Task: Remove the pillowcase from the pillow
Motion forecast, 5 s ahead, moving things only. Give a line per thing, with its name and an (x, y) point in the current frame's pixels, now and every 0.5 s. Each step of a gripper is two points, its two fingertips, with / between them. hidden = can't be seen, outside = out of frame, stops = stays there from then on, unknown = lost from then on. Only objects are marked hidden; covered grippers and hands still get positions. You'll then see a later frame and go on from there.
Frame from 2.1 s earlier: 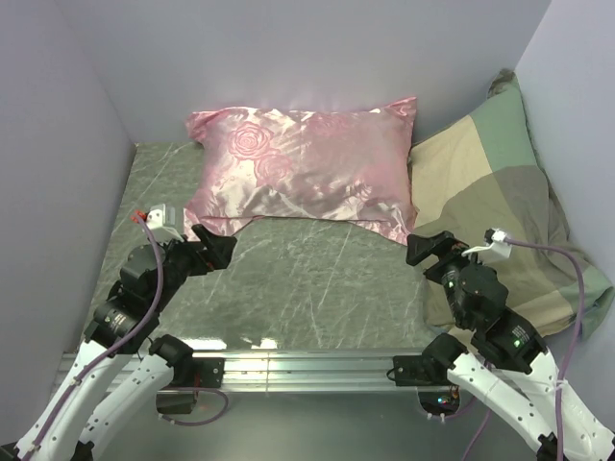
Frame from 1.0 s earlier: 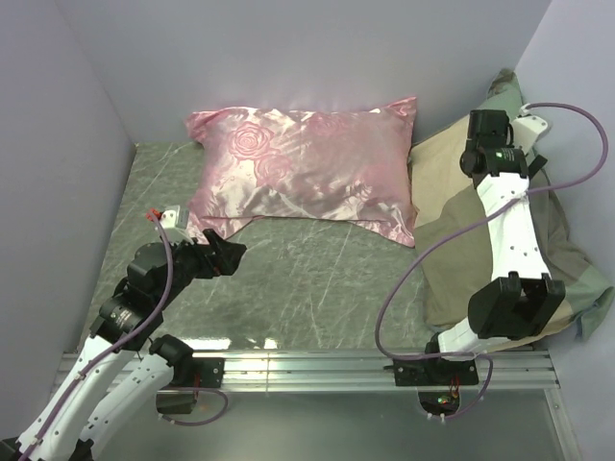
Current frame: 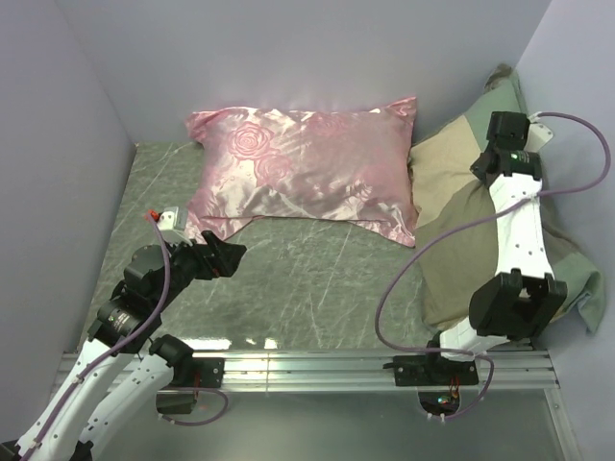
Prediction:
patchwork and blue pillowcase: (494, 222) (461, 212) (402, 229) (369, 232) (344, 230) (298, 262) (284, 285) (285, 291) (287, 289) (306, 273) (325, 247)
robot's left gripper: (216, 246)/(244, 246) (216, 246)/(244, 246) (236, 230)/(261, 225) (270, 215)/(273, 213) (254, 214)/(254, 214) (258, 154)/(258, 154) (253, 161)/(253, 161) (253, 163)/(253, 163) (250, 170)/(250, 170) (222, 205)/(222, 205) (250, 209)/(252, 209)
robot's right gripper: (486, 176)/(486, 176) (486, 153)/(486, 153) (402, 163)/(402, 163) (382, 171)/(382, 171) (372, 167)/(372, 167) (295, 211)/(295, 211) (302, 188)/(329, 183) (263, 282)/(291, 263) (276, 295)/(276, 295) (322, 245)/(322, 245) (352, 181)/(352, 181)

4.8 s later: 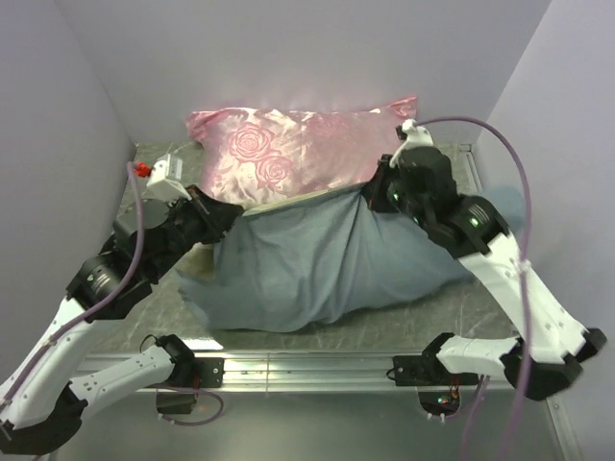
patchwork and blue pillowcase: (332, 255) (314, 233) (311, 220) (310, 217) (311, 217) (312, 216) (313, 217) (323, 222) (331, 227) stops
white pillow: hidden hidden hidden hidden hidden hidden (313, 217) (322, 220) (329, 225) stops
robot's left gripper: (241, 207)/(242, 206) (238, 187)/(243, 185) (222, 173)/(241, 163) (208, 148)/(233, 134) (172, 136)/(203, 121) (207, 213)/(232, 203) (221, 210)/(223, 209) (219, 213)/(221, 212) (226, 224)/(234, 222) (225, 201)/(253, 194) (263, 222)/(281, 215)
robot's right gripper: (363, 189)/(363, 189) (339, 168)/(341, 169) (303, 138)/(329, 142) (251, 227)/(279, 218) (253, 219)/(274, 215) (259, 211)/(271, 209) (284, 219)/(286, 218) (351, 200)/(351, 200) (344, 210)/(346, 210) (331, 210)/(340, 211) (331, 210)/(340, 211)

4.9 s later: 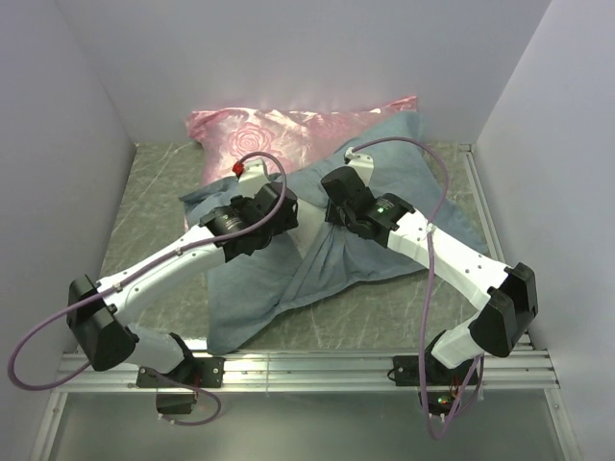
patchwork and blue pillowcase: (329, 227) (329, 227) (330, 226) (332, 226) (339, 225) (338, 230) (338, 230) (338, 229) (340, 227) (353, 216) (363, 218)
white pillow: (328, 225) (328, 225) (330, 224) (331, 224) (336, 223) (335, 228) (335, 228) (335, 228) (339, 225) (353, 212) (362, 214)
robot's left gripper: (262, 221)/(287, 213) (248, 235)/(249, 235) (227, 244)/(251, 235) (261, 215)/(277, 210) (243, 225)/(243, 225) (241, 251)/(241, 251) (242, 250)/(242, 250) (244, 251)/(244, 251) (245, 250)/(245, 250) (251, 242)/(251, 242) (254, 250)/(254, 250)
robot's right gripper: (330, 210)/(340, 211) (335, 207)/(344, 208) (343, 207)/(350, 209) (342, 207)/(349, 209) (360, 203)/(365, 205) (335, 210)/(356, 214) (269, 224)/(299, 219) (262, 238)/(294, 232) (288, 224)/(288, 224) (322, 189)/(322, 189) (338, 190)/(338, 190)

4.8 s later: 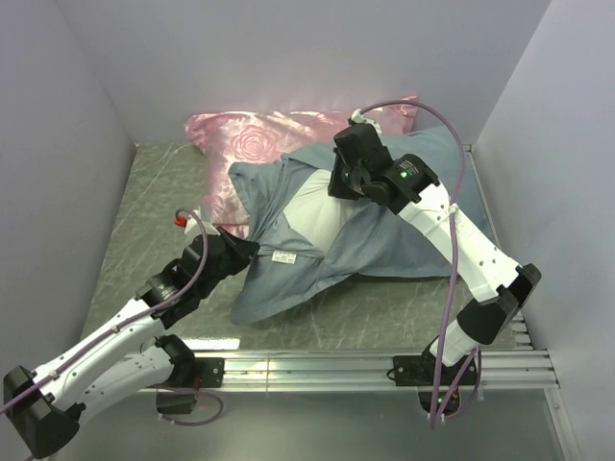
patchwork and blue pillowcase: (361, 215) (367, 221) (370, 225) (371, 226) (371, 226) (369, 225) (367, 226) (366, 228) (366, 229) (369, 223) (375, 217)
white pillow: (360, 211) (365, 218) (366, 223) (366, 224) (366, 224) (366, 224) (365, 225) (364, 227) (364, 228) (369, 221) (377, 213)
robot's left gripper: (255, 246)/(255, 246) (260, 256)/(260, 256) (253, 263)/(253, 263) (240, 239)/(266, 232) (264, 261)/(293, 254) (275, 270)/(275, 270) (274, 285)/(274, 285) (274, 287)/(274, 287) (271, 287)/(271, 287) (275, 283)/(275, 283) (294, 268)/(294, 268)
robot's right gripper: (334, 186)/(334, 186) (342, 193)/(342, 193) (325, 215)/(326, 215) (321, 213)/(323, 213) (321, 213)/(322, 213) (320, 211)/(321, 211) (316, 212)/(327, 213) (301, 229)/(328, 228) (277, 264)/(306, 257) (300, 242)/(300, 242) (318, 210)/(318, 210)

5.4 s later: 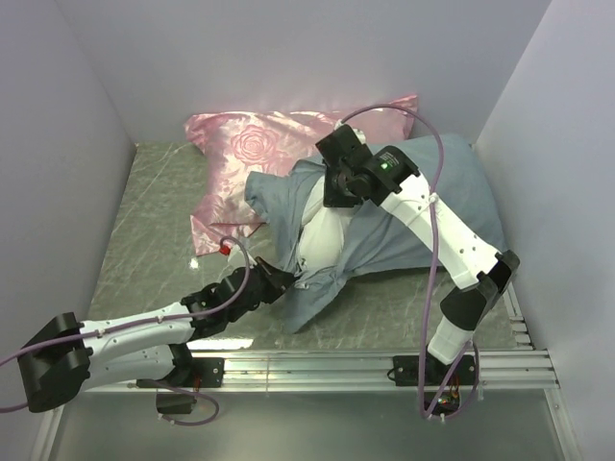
patchwork and blue pillowcase: (381, 216) (379, 224) (379, 235) (379, 236) (381, 237) (382, 238) (382, 239) (382, 243) (375, 238) (377, 244) (367, 252)
white pillow: (384, 211) (388, 220) (383, 238) (383, 240) (384, 241) (387, 243) (388, 244) (393, 246) (389, 243) (383, 244) (356, 247)
robot's left gripper: (297, 280)/(297, 280) (293, 279)/(293, 279) (260, 268)/(276, 258) (250, 250)/(274, 240) (252, 228)/(252, 228) (244, 226)/(259, 219) (266, 235)/(274, 234) (257, 236)/(259, 235) (224, 228)/(224, 228) (238, 231)/(254, 221) (237, 221)/(259, 212)
robot's right gripper: (331, 201)/(331, 201) (338, 207)/(338, 207) (327, 266)/(327, 266) (324, 264)/(324, 264) (330, 267)/(330, 267) (335, 271)/(335, 271) (338, 272)/(338, 272) (352, 271)/(352, 271) (375, 273)/(375, 273) (360, 264)/(360, 264) (307, 249)/(307, 249)

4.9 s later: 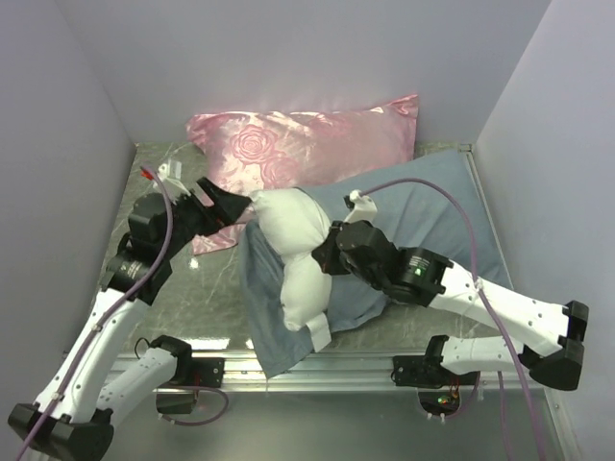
patchwork and blue pillowcase: (370, 251) (353, 259) (351, 260) (353, 261) (350, 257) (336, 250) (331, 250) (344, 247) (361, 244) (367, 253) (375, 241)
white pillow: (359, 246) (338, 255) (335, 256) (333, 258) (325, 252) (306, 241) (307, 239) (298, 223) (286, 203) (285, 219) (283, 189)
robot's left gripper: (228, 210)/(251, 200) (260, 252)/(280, 243) (267, 247)/(267, 247) (254, 252)/(254, 252) (247, 240)/(248, 240) (225, 211)/(226, 211) (235, 216)/(236, 215) (232, 183)/(232, 183) (217, 153)/(218, 153) (215, 194)/(215, 194) (193, 130)/(193, 129)
robot's right gripper: (314, 252)/(314, 252) (286, 255)/(286, 255) (275, 261)/(294, 258) (366, 221)/(389, 229) (393, 215)/(393, 215) (417, 209)/(425, 214) (368, 248)/(380, 252) (409, 236)/(409, 236) (440, 230)/(440, 230) (457, 231)/(457, 231) (462, 217)/(462, 217)

